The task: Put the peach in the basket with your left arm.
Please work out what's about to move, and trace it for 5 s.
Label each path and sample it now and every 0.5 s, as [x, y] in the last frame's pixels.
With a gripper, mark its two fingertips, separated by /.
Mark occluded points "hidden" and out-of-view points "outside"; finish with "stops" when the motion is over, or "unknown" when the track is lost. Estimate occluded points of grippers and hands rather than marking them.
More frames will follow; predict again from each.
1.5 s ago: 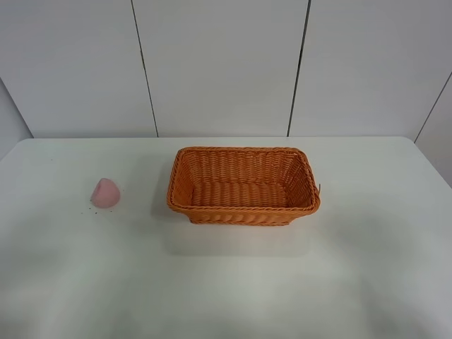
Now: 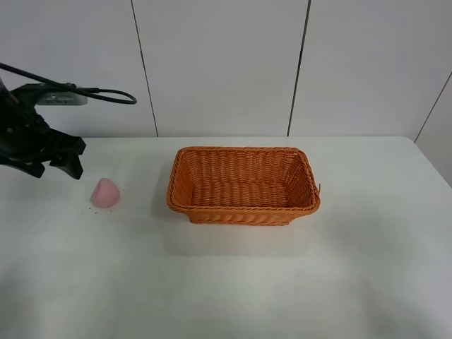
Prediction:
pink peach: [105, 194] [105, 194] [102, 196] [104, 174] [153, 144] [222, 157] [233, 184] [228, 190] stops
black robot gripper: [39, 177]/[78, 178] [80, 172]/[111, 171] [93, 198]/[117, 198] [96, 168]/[110, 174] [145, 139]/[159, 146] [214, 152]/[230, 159] [222, 175]/[249, 186] [203, 144]/[238, 155] [127, 114]/[161, 119] [72, 118]/[108, 119] [59, 131]/[98, 131]

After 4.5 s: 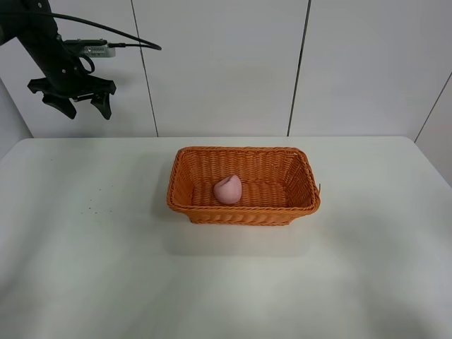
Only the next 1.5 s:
black robot gripper: [73, 118]/[108, 119] [60, 130]/[99, 130] outside outside

